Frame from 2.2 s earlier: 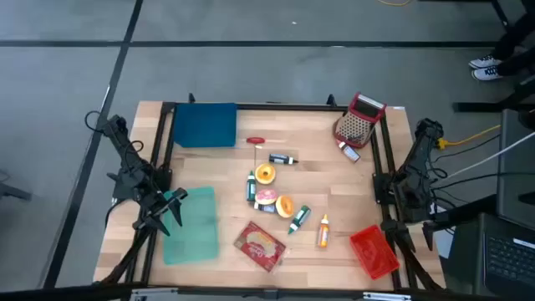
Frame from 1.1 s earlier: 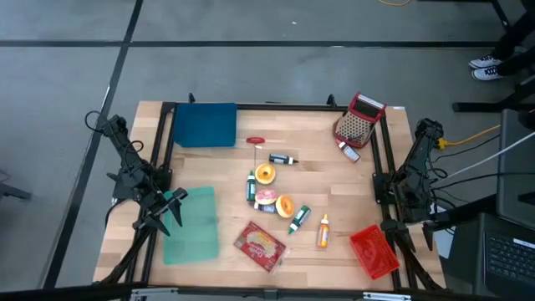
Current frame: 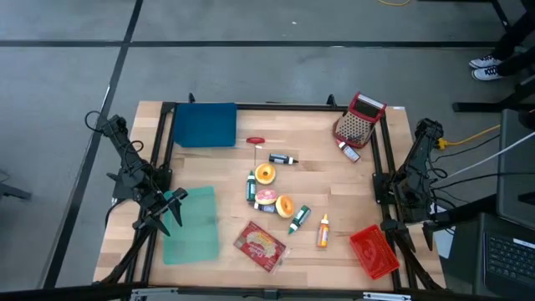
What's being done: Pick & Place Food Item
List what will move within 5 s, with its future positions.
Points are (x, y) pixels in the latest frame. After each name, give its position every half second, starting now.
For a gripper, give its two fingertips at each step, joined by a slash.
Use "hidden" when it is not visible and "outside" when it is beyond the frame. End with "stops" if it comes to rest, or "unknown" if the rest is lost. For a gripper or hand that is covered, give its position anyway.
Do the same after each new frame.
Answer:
robot's left gripper: (181, 227)/(170, 236) (196, 206)/(189, 218) (199, 200)/(193, 212) (199, 194)/(198, 205) (180, 220)/(173, 230) (188, 150)/(185, 158) (195, 143)/(194, 155) (238, 140)/(234, 154) (249, 146)/(241, 160) (251, 140)/(244, 152) (252, 130)/(247, 141)
robot's right gripper: (432, 251)/(416, 253) (432, 251)/(416, 253) (432, 251)/(416, 253) (432, 251)/(416, 253) (432, 251)/(416, 253) (432, 251)/(416, 253) (432, 251)/(416, 253) (432, 251)/(416, 253) (432, 251)/(416, 253) (426, 252)/(410, 252) (358, 215)/(352, 202)

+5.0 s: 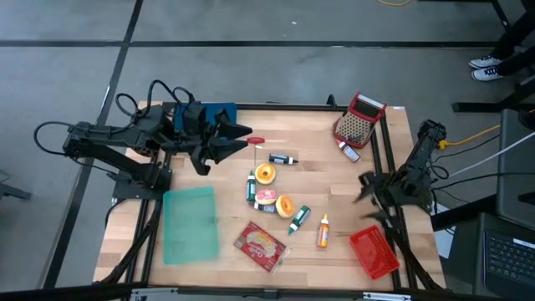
robot's left gripper: (252, 130)/(247, 141) (251, 122)/(248, 131) (264, 122)/(264, 132) (271, 126)/(271, 137) (271, 133)/(271, 143) (271, 136)/(271, 147) (271, 130)/(270, 142) (253, 112)/(256, 122) (250, 155)/(252, 166) (250, 176)/(256, 183) (248, 213)/(255, 219)
robot's right gripper: (358, 215)/(352, 202) (355, 201)/(353, 186) (393, 151)/(391, 135) (378, 151)/(376, 133) (401, 172)/(388, 153) (364, 124)/(364, 114) (342, 112)/(343, 103) (311, 103)/(321, 94) (317, 150)/(324, 141) (317, 174)/(323, 166) (323, 171)/(328, 162)

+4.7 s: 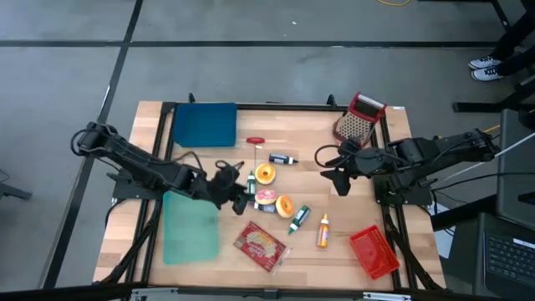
red food packet: (260, 247) (260, 247) (260, 247) (260, 247) (260, 247) (263, 251) (269, 254) (289, 216) (289, 159) (266, 118) (234, 106)
robot's left gripper: (248, 192)/(254, 198) (245, 221)/(252, 227) (242, 220)/(250, 227) (244, 225)/(252, 231) (242, 226)/(250, 232) (248, 231)/(252, 234) (261, 236)/(261, 236) (292, 216)/(292, 216) (293, 151)/(293, 151) (264, 104)/(264, 104) (228, 89)/(228, 89)
robot's right gripper: (321, 173)/(325, 164) (324, 172)/(328, 163) (323, 174)/(326, 164) (321, 175)/(324, 165) (320, 174)/(323, 164) (320, 173)/(322, 164) (319, 173)/(321, 163) (318, 172)/(320, 162) (318, 171)/(320, 161) (316, 163)/(318, 155) (315, 158)/(318, 151)

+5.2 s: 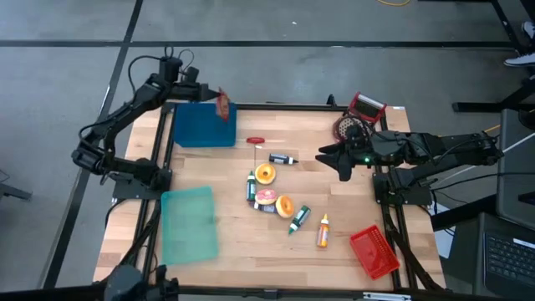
red food packet: (222, 105) (220, 130) (224, 134) stops
blue plastic bin: (205, 125) (210, 126) (217, 129) stops
robot's left gripper: (220, 96)/(220, 96) (213, 123)/(213, 123) (215, 115)/(218, 113) (228, 85)/(226, 83) (240, 54)/(237, 62) (256, 54)/(257, 60) (266, 71)/(265, 75) (280, 113)/(276, 121) (299, 125)/(300, 131) (307, 147)/(306, 150) (289, 116)/(289, 120)
robot's right gripper: (315, 157)/(319, 150) (315, 155)/(319, 148) (315, 155)/(319, 148) (314, 150)/(318, 143) (317, 134)/(320, 127) (311, 141)/(313, 136) (305, 151)/(306, 145) (305, 166)/(305, 155) (303, 148)/(307, 140) (299, 147)/(303, 142) (293, 169)/(296, 162)

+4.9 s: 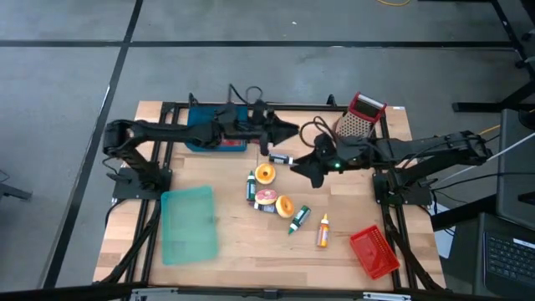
orange donut: (285, 206) (285, 206) (285, 206) (285, 206) (285, 206) (285, 206) (285, 205) (283, 204) (282, 203) (286, 201) (328, 221)
robot's left gripper: (297, 125)/(297, 129) (244, 115)/(247, 119) (229, 145)/(233, 148) (220, 168)/(224, 171) (216, 175)/(220, 179) stops
robot's right gripper: (291, 168)/(295, 161) (303, 179)/(306, 170) (306, 192)/(310, 184) (296, 194)/(303, 188) (282, 209)/(288, 203) (281, 211)/(287, 205) (279, 209)/(285, 204) (277, 211)/(284, 206) (280, 205)/(280, 204) (280, 201)/(280, 201) (329, 224)/(329, 224)

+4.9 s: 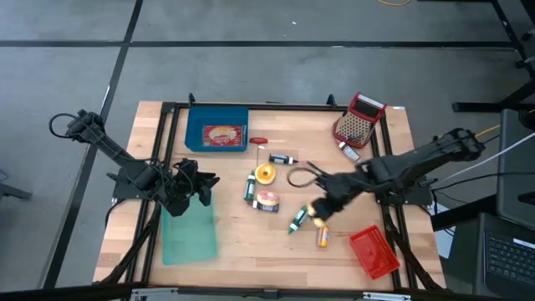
orange donut: (318, 215) (368, 247) hidden hidden hidden hidden (369, 254) stops
robot's left gripper: (216, 175)/(220, 178) (217, 176)/(220, 179) (217, 176)/(220, 179) (217, 176)/(220, 179) (217, 176)/(220, 179) (217, 176)/(220, 179) (218, 177)/(222, 180) (219, 177)/(223, 180) (219, 176)/(222, 179) (205, 165)/(205, 170) (205, 167)/(205, 171)
robot's right gripper: (315, 217)/(316, 217) (362, 246)/(362, 246) (369, 253)/(369, 253) (371, 254)/(371, 254) (368, 255)/(374, 252) (366, 251)/(376, 247) (335, 227)/(346, 226) (298, 185)/(307, 182) (272, 176)/(281, 174) (267, 174)/(275, 170) (271, 170)/(280, 167)

